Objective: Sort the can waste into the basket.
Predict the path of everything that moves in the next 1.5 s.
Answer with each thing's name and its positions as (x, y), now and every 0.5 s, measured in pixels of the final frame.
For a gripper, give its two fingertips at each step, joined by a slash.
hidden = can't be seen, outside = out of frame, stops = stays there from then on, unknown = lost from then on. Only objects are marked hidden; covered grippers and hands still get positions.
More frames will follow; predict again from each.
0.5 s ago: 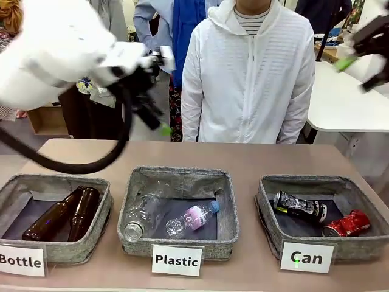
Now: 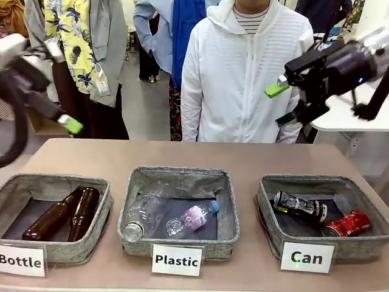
robot's left gripper: (74, 129)/(77, 129) outside/(23, 108) stops
robot's right gripper: (275, 125)/(267, 95) (306, 123)/(311, 86) (312, 127)/(315, 94) (310, 126)/(313, 92)

